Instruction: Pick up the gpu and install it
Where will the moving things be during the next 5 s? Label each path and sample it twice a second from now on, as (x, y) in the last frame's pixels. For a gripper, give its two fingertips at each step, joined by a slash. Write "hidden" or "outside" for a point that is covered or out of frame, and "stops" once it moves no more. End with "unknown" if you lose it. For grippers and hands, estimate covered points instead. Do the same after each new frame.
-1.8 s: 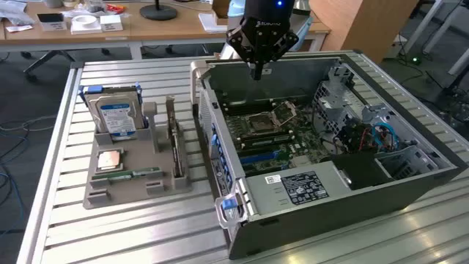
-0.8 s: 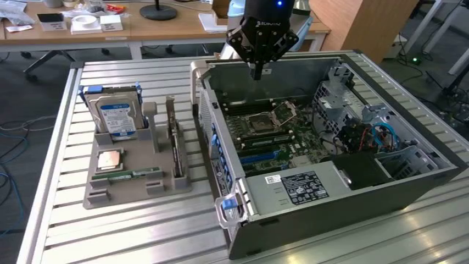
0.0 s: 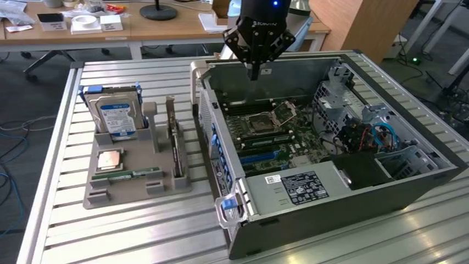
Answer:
black two-finger Robotiq gripper: (251, 79)/(255, 79) (245, 80)/(250, 80) (239, 80)/(244, 80) (232, 81)/(237, 81) (225, 81)/(229, 81) (218, 82)/(222, 82) (211, 82)/(216, 82) (204, 83)/(209, 83) (200, 83)/(205, 83) (198, 84)/(202, 84) (195, 84)/(200, 84)

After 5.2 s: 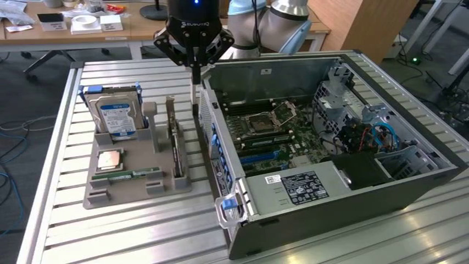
black two-finger Robotiq gripper: (194, 84)/(199, 84) (192, 84)/(196, 84) (191, 84)/(196, 84) (190, 84)/(194, 84) (185, 85)/(190, 85) (180, 85)/(184, 85) (174, 86)/(179, 86) (169, 86)/(173, 86) (165, 87)/(170, 87) stops

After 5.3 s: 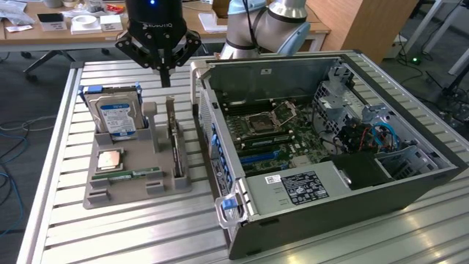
black two-finger Robotiq gripper: (163, 87)/(168, 87) (163, 89)/(168, 89) (163, 91)/(167, 91) (162, 93)/(167, 93) (162, 95)/(167, 95) (162, 96)/(167, 96) (162, 96)/(167, 96) (162, 96)/(167, 96) (162, 96)/(168, 96) (157, 96)/(172, 96) (154, 96)/(175, 95)

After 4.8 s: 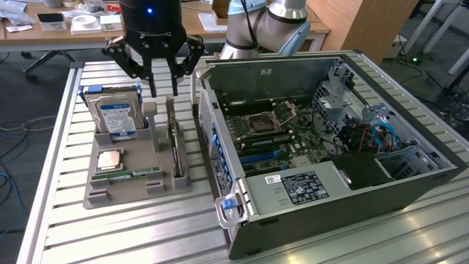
black two-finger Robotiq gripper: (154, 96)/(175, 95) (154, 96)/(175, 95) (154, 97)/(176, 96) (153, 98)/(177, 97) (152, 100)/(178, 98) (153, 104)/(178, 103) (153, 108)/(179, 106) (155, 112)/(179, 110) (155, 116)/(179, 114) (156, 119)/(180, 117) (156, 122)/(180, 120)

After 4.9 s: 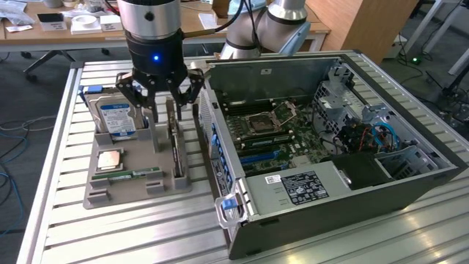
black two-finger Robotiq gripper: (156, 122)/(180, 120) (157, 125)/(180, 123) (157, 128)/(180, 126) (158, 130)/(180, 128) (158, 130)/(180, 128) (158, 131)/(181, 129) (159, 132)/(181, 130) (160, 134)/(182, 132) stops

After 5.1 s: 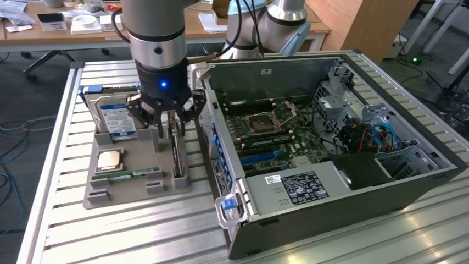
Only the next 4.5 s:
black two-finger Robotiq gripper: (161, 137)/(183, 135) (162, 139)/(183, 137) (162, 140)/(184, 138) (162, 142)/(184, 140) (163, 143)/(184, 142) (163, 144)/(184, 143) stops

